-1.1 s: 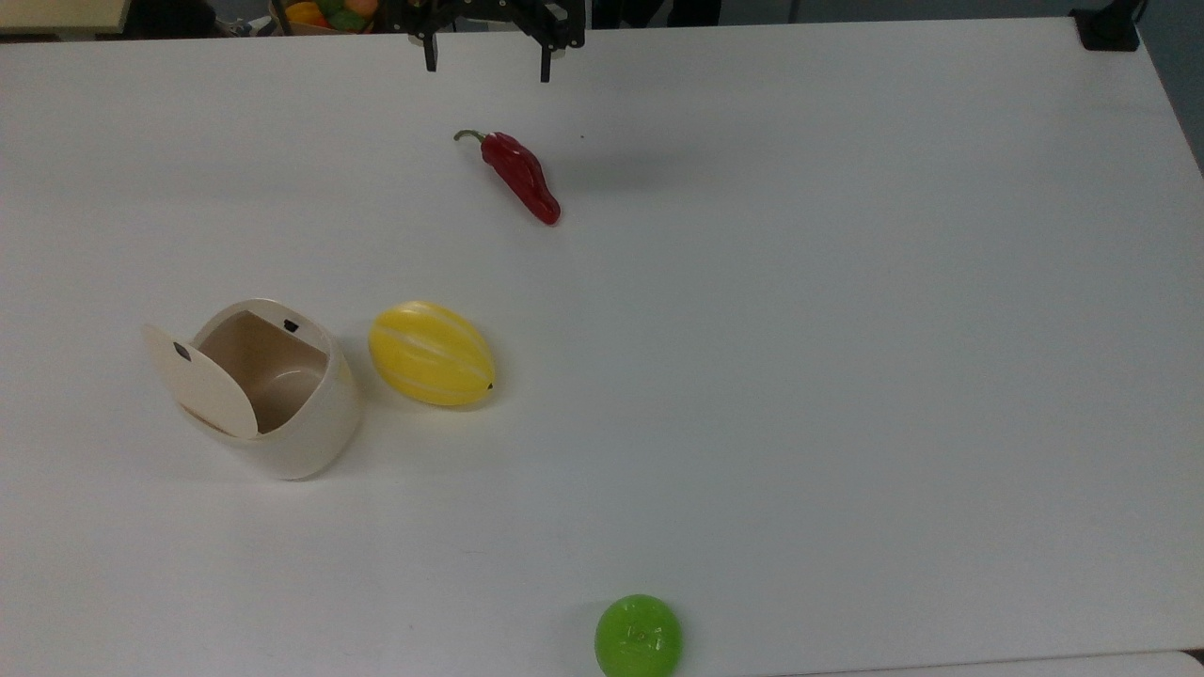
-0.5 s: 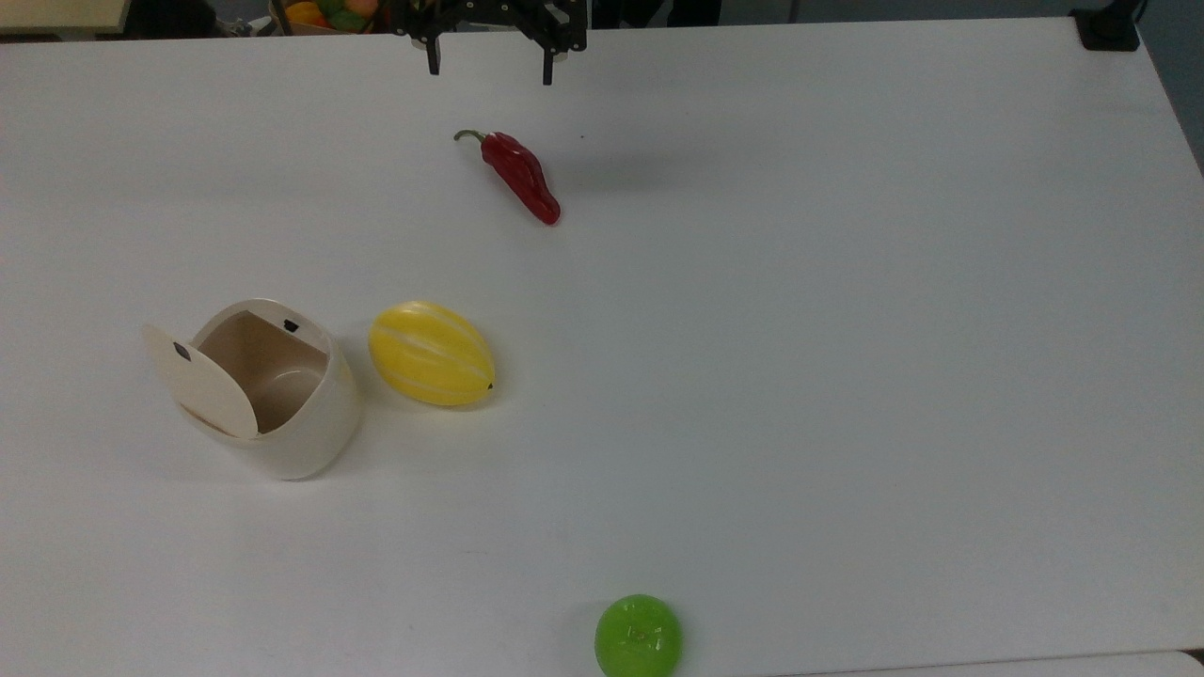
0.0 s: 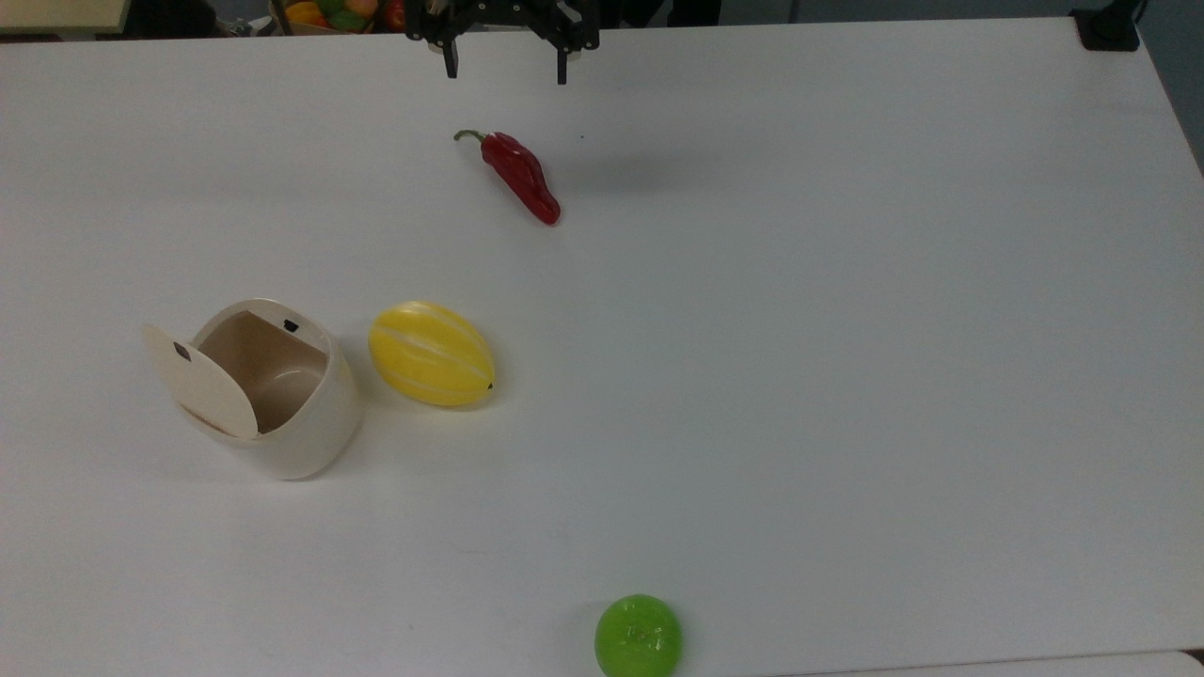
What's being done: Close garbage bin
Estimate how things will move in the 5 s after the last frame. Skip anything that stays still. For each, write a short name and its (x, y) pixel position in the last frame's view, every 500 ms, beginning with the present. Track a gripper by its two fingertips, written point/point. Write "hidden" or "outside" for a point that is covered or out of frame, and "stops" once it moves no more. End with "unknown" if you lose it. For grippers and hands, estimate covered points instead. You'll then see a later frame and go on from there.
gripper: (459, 72)/(559, 78) (496, 85)/(524, 87) (505, 95)/(505, 95) (389, 161)/(390, 161) (274, 248)/(275, 249) (150, 307)/(152, 308) (120, 343)/(121, 343) (146, 351)/(147, 352) (223, 345)/(224, 345) (277, 350)/(278, 350) (287, 351)/(288, 351)

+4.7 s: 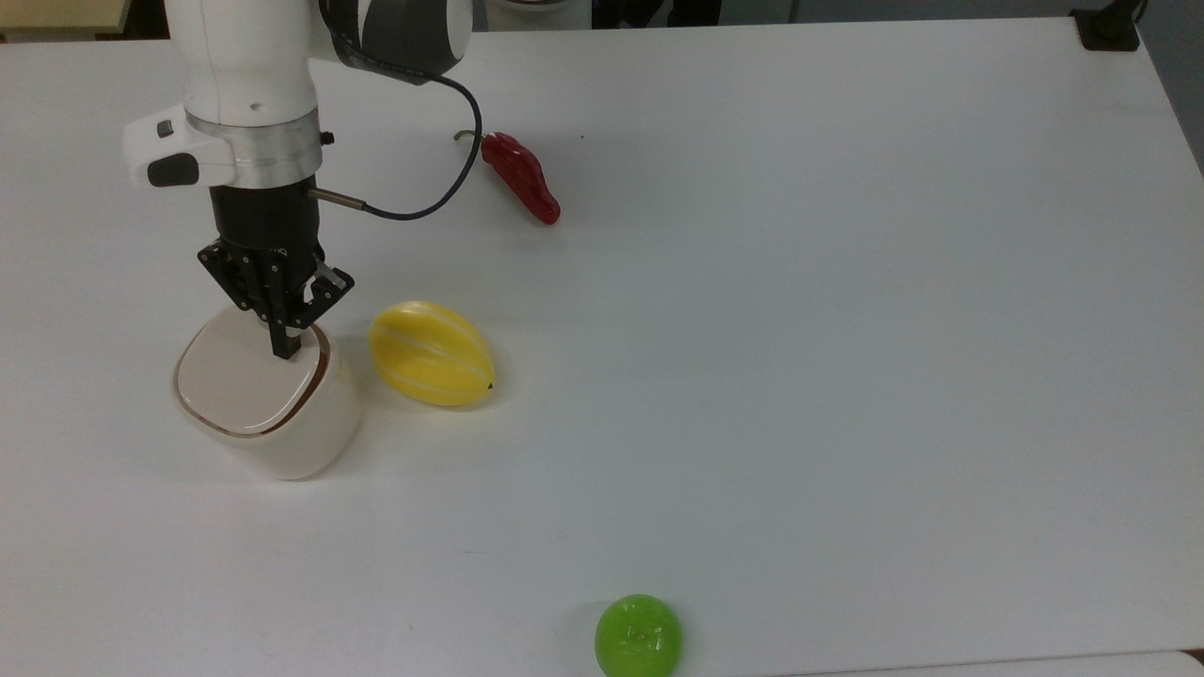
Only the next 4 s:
gripper: (286, 354)/(287, 354) (286, 344)/(287, 344) (290, 344)/(290, 345) (290, 344)/(290, 345) (290, 344)/(290, 345) (284, 335)/(285, 336) (329, 223)/(330, 223) (455, 133)/(456, 133) (452, 86)/(496, 87)

